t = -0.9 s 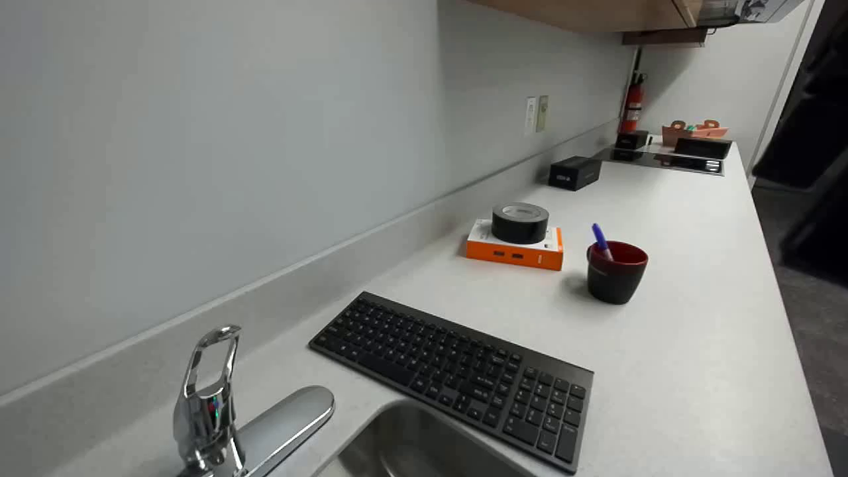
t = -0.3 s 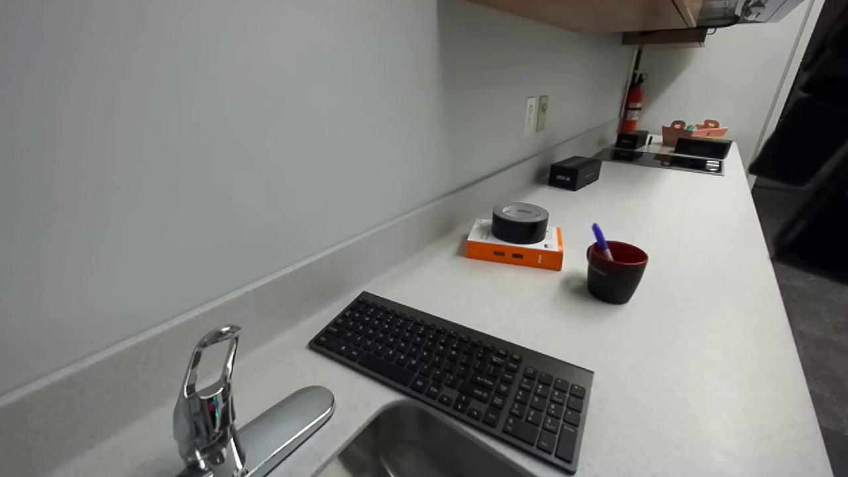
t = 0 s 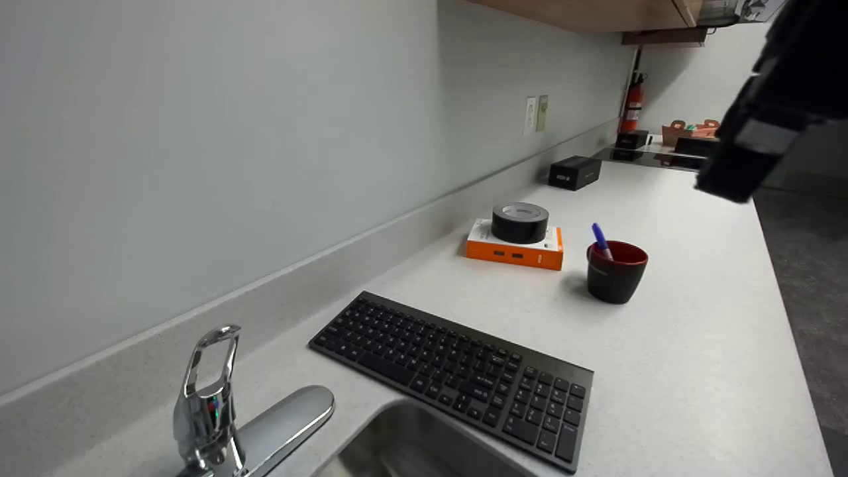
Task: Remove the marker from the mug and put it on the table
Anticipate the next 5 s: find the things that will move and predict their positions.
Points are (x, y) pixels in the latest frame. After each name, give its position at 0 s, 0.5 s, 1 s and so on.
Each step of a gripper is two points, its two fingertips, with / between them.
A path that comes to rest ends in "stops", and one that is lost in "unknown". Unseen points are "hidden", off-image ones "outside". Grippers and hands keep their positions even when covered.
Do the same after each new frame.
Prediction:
gripper: (733, 135)/(719, 183) (684, 118)/(641, 140) (681, 121)/(639, 144) (668, 134)/(624, 153) (662, 160)/(616, 171) (656, 185)/(608, 195) (652, 191)/(606, 202) (635, 208)/(591, 219) (632, 224)/(588, 234) (619, 232)/(584, 240) (601, 236)/(591, 238)

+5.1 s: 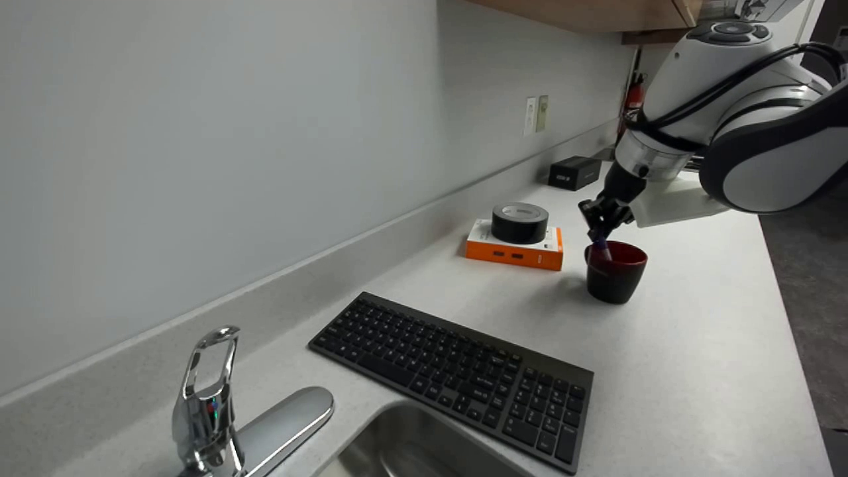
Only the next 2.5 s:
gray marker with blue cap: (610, 258) (611, 239) (614, 236) (614, 314) (601, 329) (599, 330)
gripper: (599, 236)/(592, 237) (601, 211)/(595, 212) (597, 202)/(590, 203) (589, 284)/(582, 286) (589, 288)/(570, 296) (598, 274)/(558, 292)

